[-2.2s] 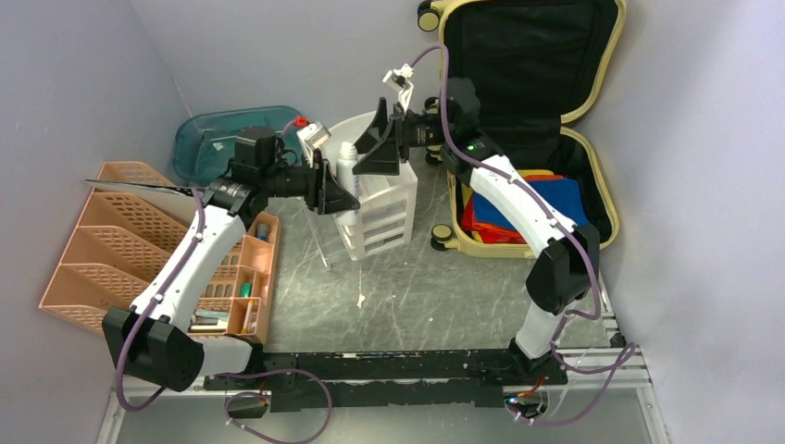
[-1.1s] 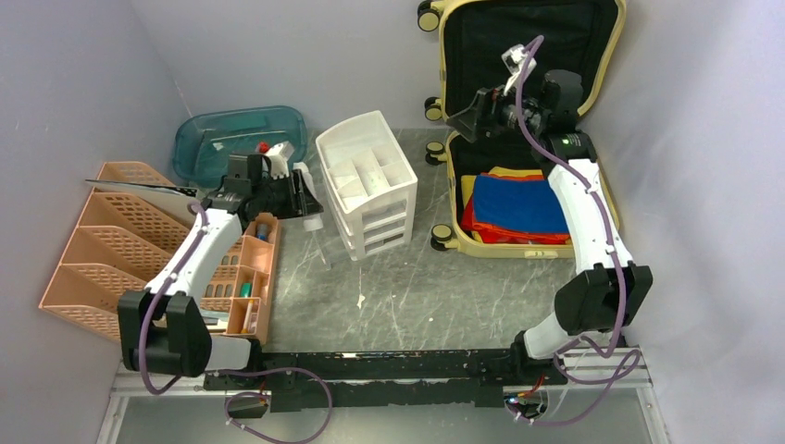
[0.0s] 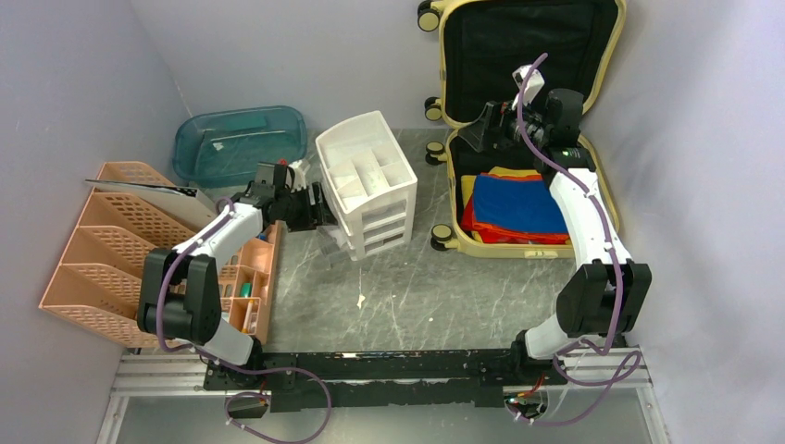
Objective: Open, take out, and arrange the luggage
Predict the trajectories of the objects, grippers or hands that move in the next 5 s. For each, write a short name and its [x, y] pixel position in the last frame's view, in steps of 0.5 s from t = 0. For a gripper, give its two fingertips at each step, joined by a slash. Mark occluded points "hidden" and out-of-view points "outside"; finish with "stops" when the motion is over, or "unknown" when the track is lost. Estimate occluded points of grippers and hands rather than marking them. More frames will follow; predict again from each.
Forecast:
robot's left gripper: [317, 227]/[337, 222] [308, 210]/[330, 208] [293, 216]/[301, 221] [299, 227]/[304, 230] [310, 234]/[315, 236] [321, 231]/[328, 232] [329, 227]/[337, 226] [333, 226]/[340, 225] [330, 222]/[338, 222] [295, 190]/[319, 193] [280, 183]/[309, 201]
robot's right gripper: [460, 130]/[486, 122] [457, 131]/[483, 123] [425, 155]/[447, 148] [418, 168]/[438, 163] [407, 173]/[424, 169] [397, 184]/[411, 180] [396, 187]/[410, 183] [396, 188]/[409, 184] [398, 186]/[414, 180] [433, 157]/[453, 144] [446, 200]/[461, 170]

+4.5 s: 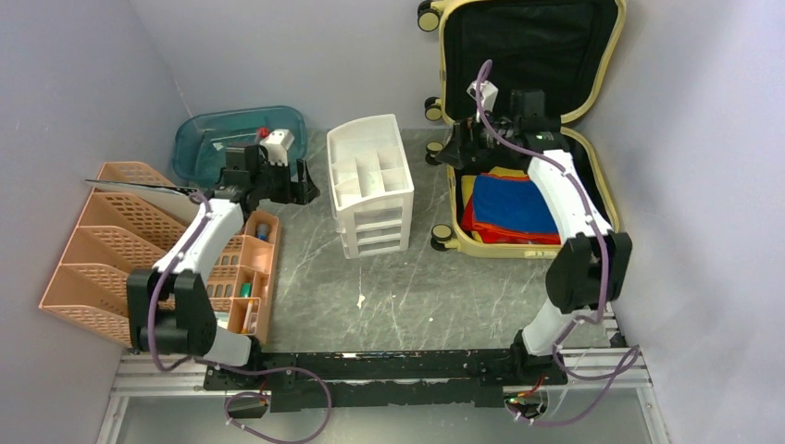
white drawer organizer: [370, 184] [370, 184] [370, 184] [369, 183] [359, 169] [358, 163] [359, 162] [359, 161] [357, 147] [356, 134] [357, 134]
robot's left gripper: [294, 188]/[319, 192] [280, 185]/[309, 203] [280, 211]/[307, 232] [281, 211]/[308, 231] [274, 157]/[305, 168] [283, 159]/[312, 168] [290, 167]/[319, 176] [306, 176]/[333, 182] [305, 174]/[331, 179] [283, 161]/[313, 167] [276, 162]/[306, 173]
robot's right gripper: [435, 157]/[455, 142] [445, 204]/[460, 173] [430, 224]/[448, 196] [411, 215]/[431, 189] [403, 192]/[427, 170] [404, 167]/[428, 147] [399, 177]/[418, 155] [394, 165]/[415, 147] [398, 142]/[425, 125] [408, 123]/[436, 109] [392, 138]/[415, 113]

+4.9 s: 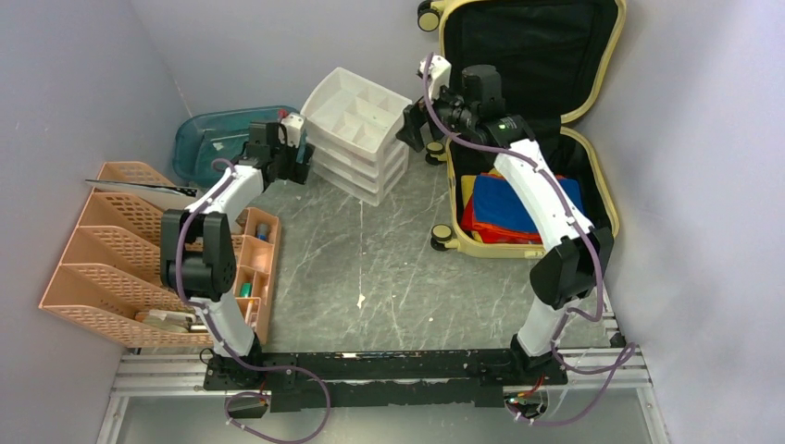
white drawer organizer: [357, 134] [357, 134] [355, 129] [357, 118] stops
robot's left gripper: [276, 162]/[306, 172] [282, 151]/[309, 164] [288, 149]/[312, 160] [284, 159]/[308, 170] [290, 143]/[312, 154] [292, 169]/[310, 177] [288, 179]/[304, 188] [302, 157]/[320, 166] [302, 164]/[319, 171] [302, 174]/[312, 177] [297, 170]/[303, 172]
robot's right gripper: [395, 136]/[419, 112] [364, 158]/[387, 131] [373, 153]/[398, 128] [381, 127]/[408, 106] [404, 128]/[434, 108] [427, 135]/[455, 113] [438, 139]/[466, 119] [438, 145]/[465, 126] stops

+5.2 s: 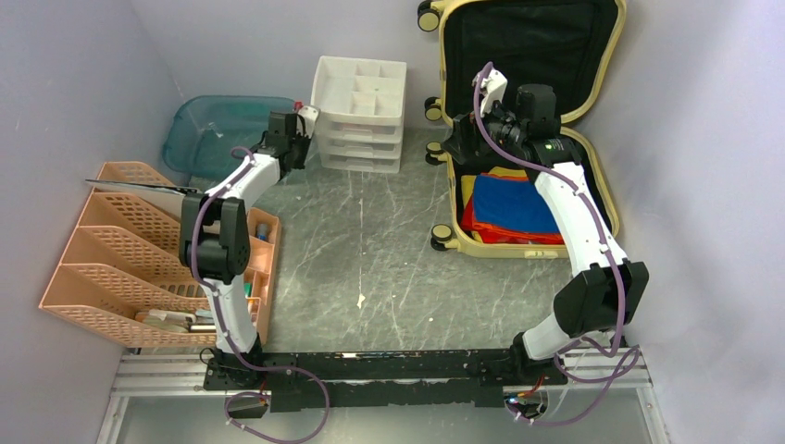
teal plastic tub: [231, 137] [252, 103] [273, 69] [320, 115] [368, 162] [392, 230] [391, 244] stops
robot's left gripper: [294, 155]/[301, 157] [295, 128]/[302, 131] [323, 111]/[330, 116] [350, 148]/[353, 155] [370, 221]/[370, 229] [384, 276]/[383, 283] [390, 278]/[385, 301] [371, 168]/[384, 197] [328, 94]/[355, 108] [308, 86]/[331, 93] [309, 91]/[314, 93]
robot's right gripper: [442, 144]/[469, 125] [443, 143]/[470, 124] [445, 143]/[472, 124] [462, 135]/[491, 118] [483, 131]/[514, 117] [490, 131]/[520, 119] [490, 135]/[520, 123] [489, 138]/[517, 125] [485, 142]/[511, 130] [480, 145]/[506, 132] [479, 145]/[504, 133]

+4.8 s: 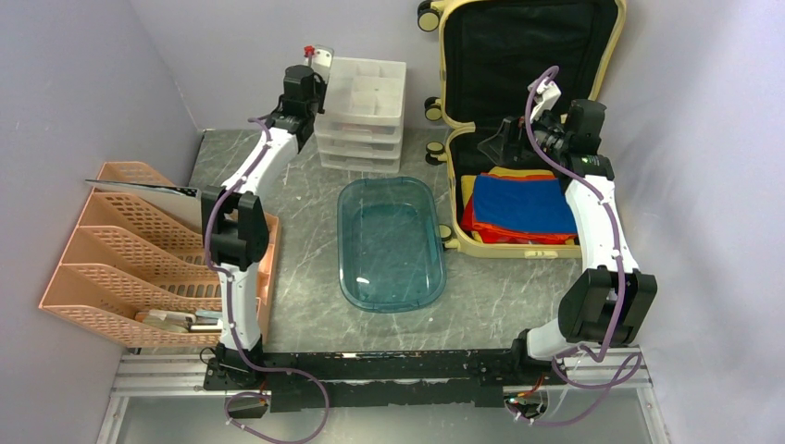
white drawer organizer: [358, 114] [348, 114] [312, 116] [269, 117] [269, 117] [269, 117] [269, 117] [267, 116] [252, 115] [240, 115] [237, 115]
robot's left gripper: [308, 90]/[316, 92] [301, 94]/[302, 95] [261, 100]/[263, 100] [199, 98]/[204, 98] [189, 81]/[223, 79] [273, 65]/[308, 73] [299, 87]/[329, 98] [281, 83]/[308, 92] [260, 92]/[287, 99] [246, 86]/[273, 92] [246, 89]/[278, 97]

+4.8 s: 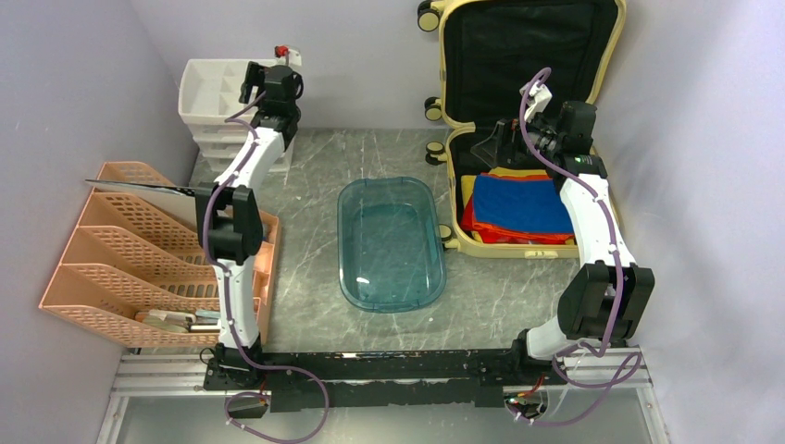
teal plastic tub: [391, 244] [391, 244] [391, 244] [391, 244] [391, 244] [386, 242] [367, 226] [362, 209] [370, 196] [372, 192] [375, 190]
robot's left gripper: [243, 87]/[272, 94] [295, 80]/[326, 101] [361, 130]/[376, 158] [382, 160]/[392, 188] [381, 176]/[387, 195] [362, 184]/[366, 192] [306, 180]/[311, 185] [304, 183]/[310, 186] [306, 185]/[312, 186] [307, 187]/[314, 187] [312, 188]/[322, 188]

